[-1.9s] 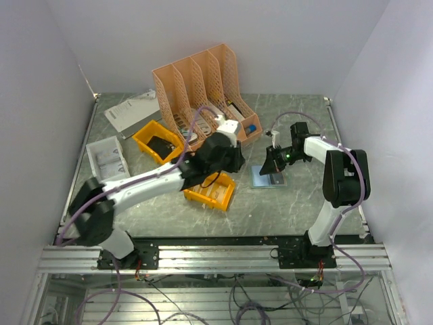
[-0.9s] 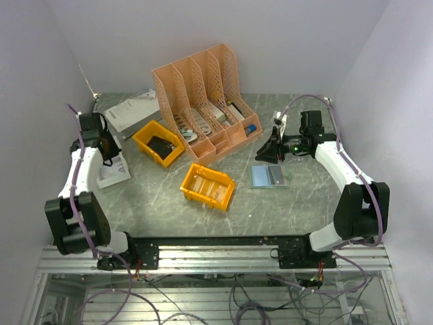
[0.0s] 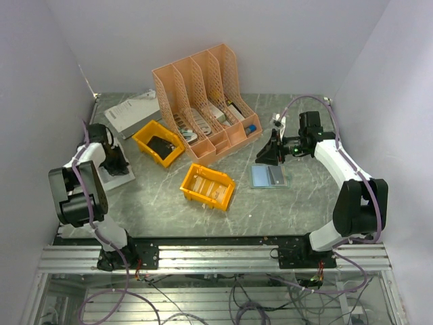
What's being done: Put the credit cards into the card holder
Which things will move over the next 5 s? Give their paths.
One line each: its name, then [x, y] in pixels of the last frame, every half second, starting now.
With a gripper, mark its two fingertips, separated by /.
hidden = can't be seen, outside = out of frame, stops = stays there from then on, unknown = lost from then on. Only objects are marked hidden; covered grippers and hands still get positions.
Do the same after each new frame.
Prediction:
white plastic bin: [112, 165] [135, 173] [154, 179] [154, 179] [155, 179] [155, 178] [155, 177] [149, 176] [144, 175] stops
grey credit card with black stripe: hidden hidden [152, 176] [152, 176] [152, 177] [152, 177] [151, 176] [145, 175] [141, 174] stops
robot's left gripper: [130, 173]/[130, 173] [169, 181]/[169, 181] [152, 165]/[152, 165] [147, 169]/[153, 170] [149, 173]/[158, 177] [143, 170]/[151, 173] [143, 167]/[145, 168] [134, 168]/[135, 169] [127, 165]/[128, 165] stops

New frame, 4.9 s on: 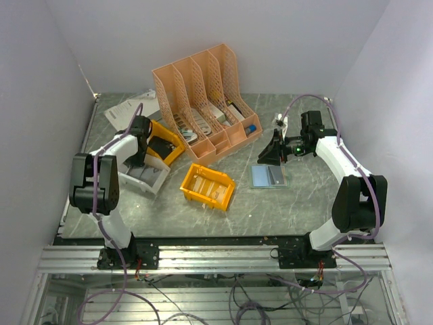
robot's left gripper: [129, 167]/[131, 167] [131, 162]/[131, 162] [137, 162]/[137, 162] [147, 168]/[147, 168] [148, 168]/[149, 168] [148, 167]/[148, 167] [143, 167]/[144, 167] [143, 168]/[144, 168] [143, 168]/[143, 168] [144, 169]/[144, 169] [148, 169]/[149, 169]

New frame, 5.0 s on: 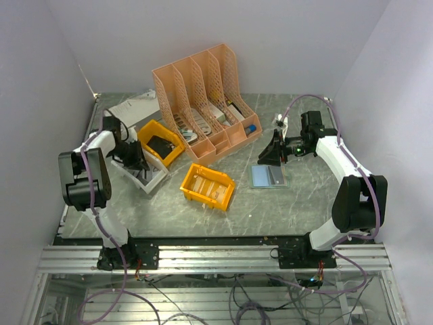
robot's left gripper: [148, 169]/[149, 169] [149, 169]/[150, 169] [145, 166]/[145, 166] [145, 167]/[145, 167] [145, 169]/[145, 168] [144, 168]/[144, 168] [142, 168]/[142, 167] [141, 167]/[142, 167] stops

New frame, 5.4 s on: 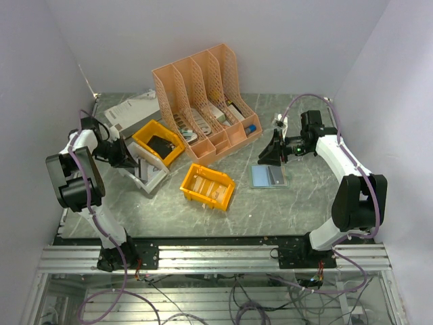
grey credit card with black stripe: [136, 168] [135, 168] [135, 168] [133, 165] [121, 150] [145, 149] [184, 154] [222, 158] [238, 161] [243, 164] [248, 166]
robot's left gripper: [138, 166]/[138, 166] [137, 165]/[137, 165] [136, 165]/[136, 165] [130, 159]/[130, 159] [116, 148]/[116, 148] [122, 148]/[122, 148] [182, 145]/[182, 145] [226, 156]/[226, 156] [237, 165]/[237, 165] [243, 167]/[243, 167] [245, 163]/[246, 164]
robot's right gripper: [258, 162]/[259, 157] [258, 162]/[259, 157] [258, 162]/[259, 157] [258, 162]/[259, 157] [258, 162]/[259, 158] [258, 162]/[259, 157] [257, 159]/[262, 142] [254, 153]/[255, 141] [254, 163]/[256, 150] [253, 170]/[253, 163] [252, 168]/[252, 168]

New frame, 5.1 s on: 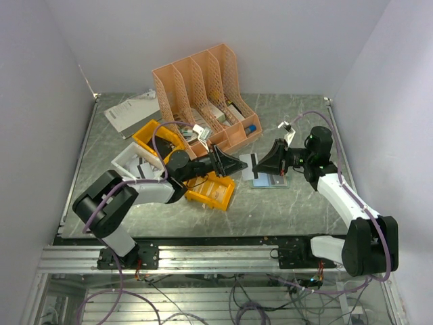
grey credit card with black stripe: [249, 167] [250, 169] [250, 170] [254, 176] [261, 176] [266, 176] [267, 176] [266, 175] [267, 176] [269, 177] [270, 178]
robot's left gripper: [245, 163]/[247, 165] [245, 163]/[246, 164] [244, 162]/[244, 162] [250, 170]/[250, 170] [261, 175]/[261, 175] [264, 172]/[264, 172] [263, 172]/[263, 172] [263, 170]/[263, 170] [262, 170]/[262, 170] [265, 173]/[265, 173] [266, 175]/[266, 175]
robot's right gripper: [252, 168]/[252, 168] [253, 170]/[253, 170] [255, 173]/[254, 163] [290, 165]/[291, 164] [294, 174]/[294, 174] [291, 178]/[292, 177] stops

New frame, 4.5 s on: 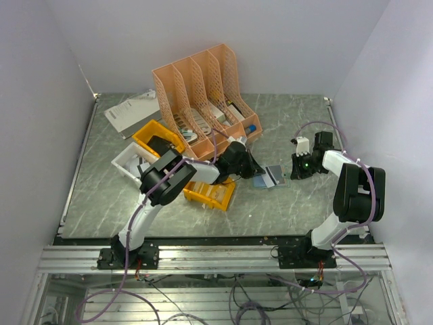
robot's right gripper: [291, 177]/[292, 177] [291, 177]/[292, 177] [291, 177]/[292, 177] [291, 177]/[292, 177] [291, 177]/[292, 177] [293, 167]/[294, 166] [288, 169]/[289, 169] [291, 174]/[291, 174] [291, 176]/[292, 176] [291, 177]/[292, 177] [283, 170]/[283, 169]

